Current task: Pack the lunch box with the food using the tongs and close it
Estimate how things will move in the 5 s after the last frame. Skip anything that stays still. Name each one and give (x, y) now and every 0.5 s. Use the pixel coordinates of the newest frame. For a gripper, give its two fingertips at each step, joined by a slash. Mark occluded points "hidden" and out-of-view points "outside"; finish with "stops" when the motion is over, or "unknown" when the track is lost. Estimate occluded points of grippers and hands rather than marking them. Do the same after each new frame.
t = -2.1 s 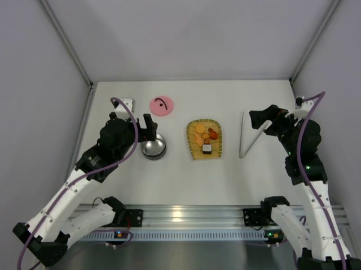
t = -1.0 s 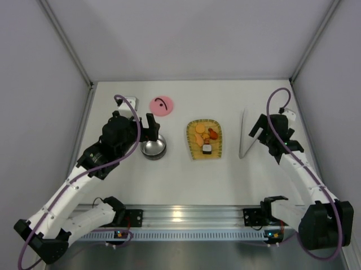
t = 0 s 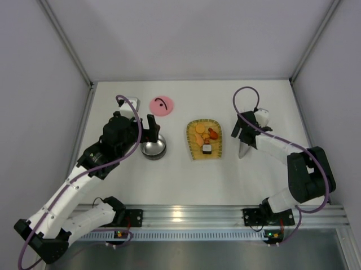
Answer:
metal tongs: (249, 135) (249, 135) (249, 135) (249, 135) (249, 135) (249, 135) (248, 135) (248, 136) (250, 134) (251, 127) (245, 126)
robot's right gripper: (238, 134)/(256, 142) (238, 137)/(255, 144) (238, 141)/(254, 146) (239, 138)/(256, 145) (240, 139)/(256, 144) (240, 139)/(255, 145) (237, 140)/(252, 145) (239, 141)/(251, 145) (243, 142)/(252, 144) (246, 134)/(255, 137) (240, 131)/(249, 133)

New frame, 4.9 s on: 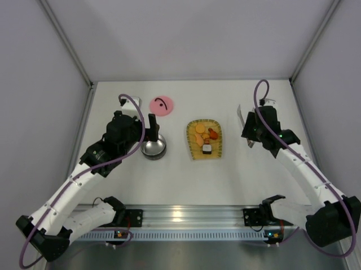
metal tongs: (248, 125) (235, 130) (224, 140) (222, 146) (220, 147) (219, 141) (200, 143) (178, 149) (167, 151) (177, 148) (194, 146)
red chicken drumstick: (213, 134) (213, 134) (213, 134) (213, 134) (213, 134) hidden (178, 131) (164, 136) (152, 141) (151, 147) (151, 152)
robot's left gripper: (137, 124)/(158, 126) (136, 124)/(158, 126) (136, 124)/(158, 126) (136, 124)/(158, 126) (136, 124)/(158, 126) (136, 124)/(158, 126) (129, 124)/(151, 123) (116, 124)/(138, 119) stops
robot's right gripper: (244, 131)/(253, 133) (232, 137)/(240, 138) (223, 147)/(231, 146) (221, 151)/(229, 150) (220, 153)/(227, 152) (221, 149)/(226, 148) (208, 143)/(213, 142) (176, 160)/(181, 157) (168, 159)/(174, 156) (167, 158)/(174, 154) (195, 153)/(204, 150)

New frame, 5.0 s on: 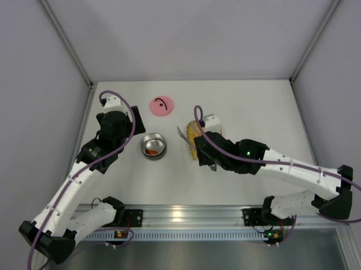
metal tongs: (198, 146) (214, 161) (214, 162) (214, 162) (213, 162) (213, 163) (213, 163) (210, 161) (192, 151) (168, 150) (163, 153)
black and white sushi roll: hidden (207, 149) (207, 149) (207, 149) (207, 149) (207, 149) (207, 148) (203, 145) (183, 136) (157, 138) (154, 144)
robot's right gripper: (198, 154)/(207, 151) (216, 167)/(225, 164) (215, 168)/(225, 166) (214, 168)/(224, 166) (213, 167)/(222, 165) (211, 169)/(220, 167) (212, 169)/(219, 168) (212, 166)/(218, 165) (196, 156)/(203, 154) (168, 156)/(174, 153) (164, 158)/(172, 154)

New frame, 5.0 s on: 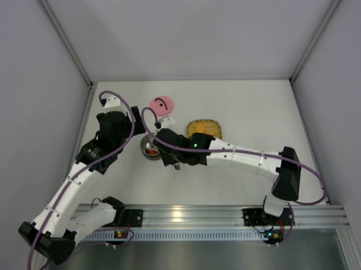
metal tongs: (163, 153) (165, 149) (209, 143) (213, 150) (212, 151) (212, 153) (208, 152) (184, 144) (166, 156) (171, 152) (203, 142)
brown striped meat piece: hidden hidden hidden hidden hidden hidden hidden (174, 129) (155, 144) (156, 148) (156, 148)
robot's right gripper: (164, 158)/(172, 154) (166, 155)/(176, 151) (209, 148)/(218, 146) (216, 156)/(224, 155) (213, 157)/(221, 156) (212, 160)/(219, 158) (213, 160)/(218, 159) (182, 151)/(186, 149) (167, 162)/(173, 160) (168, 157)/(176, 154) (208, 152)/(217, 151)

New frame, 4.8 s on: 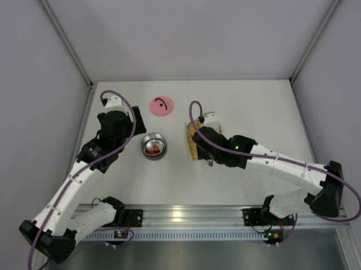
metal tongs: (200, 142) (211, 143) (206, 138) (205, 136) (206, 138) (207, 139) (202, 139) (189, 138) (170, 149) (163, 152) (166, 149)
round orange cracker: (200, 128) (200, 128) hidden (200, 128) (200, 128) (200, 128) (194, 127) (177, 123) (158, 136) (150, 145) (148, 148)
robot's right gripper: (199, 150)/(207, 148) (212, 151)/(220, 150) (204, 147)/(213, 146) (204, 143)/(213, 142) (204, 146)/(212, 145) (206, 146)/(213, 145) (207, 144)/(213, 143) (191, 144)/(197, 143) (168, 158)/(174, 155) (163, 159)/(170, 155) (164, 157)/(173, 153)

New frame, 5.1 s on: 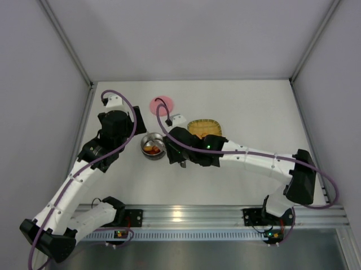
metal tongs: (167, 148) (207, 141) (212, 148) (211, 149) (211, 151) (211, 143) (201, 141) (184, 144) (168, 150) (165, 151) (164, 149)
small orange nugget: (206, 136) hidden (206, 136) (206, 136) (206, 136) (205, 129) (194, 127) (174, 130) (157, 137) (154, 140) (153, 143)
robot's right gripper: (169, 154)/(178, 151) (212, 149)/(221, 148) (214, 155)/(223, 154) (212, 155)/(220, 154) (212, 156)/(218, 156) (211, 149)/(216, 148) (210, 146)/(215, 145) (186, 149)/(191, 148) (169, 156)/(174, 154) (165, 157)/(171, 155) (164, 156)/(171, 153)

